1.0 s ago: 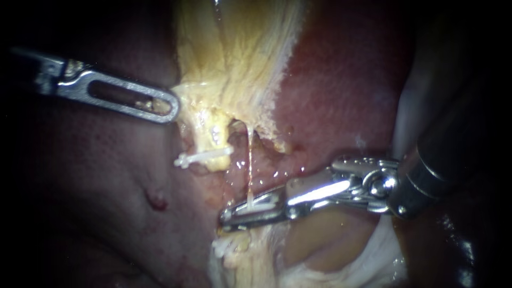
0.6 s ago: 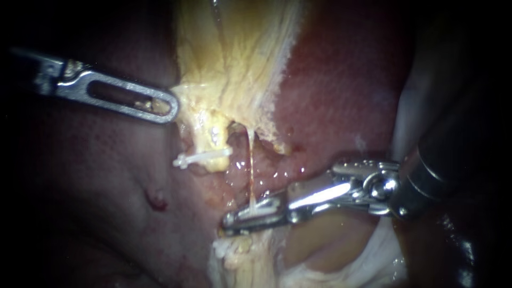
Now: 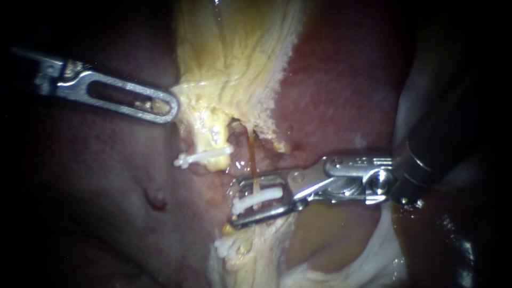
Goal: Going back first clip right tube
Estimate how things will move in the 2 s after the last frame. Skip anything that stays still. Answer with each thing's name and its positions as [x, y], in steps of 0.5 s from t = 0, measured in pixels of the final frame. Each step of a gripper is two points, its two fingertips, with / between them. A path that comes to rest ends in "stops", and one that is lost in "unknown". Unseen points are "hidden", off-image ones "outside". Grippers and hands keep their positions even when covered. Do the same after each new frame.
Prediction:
white plastic clip: [257, 199] [256, 199] [258, 199] [263, 198] [270, 198]
white plastic clip: [204, 156] [203, 157] [206, 159] [220, 163] [241, 169]
yellowish gallbladder with duct stump: [234, 66] [234, 66] [236, 67] [241, 69] [249, 70]
thin reddish tube: [254, 171] [253, 171] [255, 172] [262, 173] [270, 174]
left gripper: [178, 108]/[176, 111] [176, 109]/[175, 112] [180, 111]/[179, 115] [199, 118]/[197, 121] [226, 126]/[224, 130]
right gripper: [232, 185]/[233, 225] [265, 162]/[267, 206] [296, 149]/[299, 196] [310, 144]/[315, 192] [314, 142]/[320, 192]

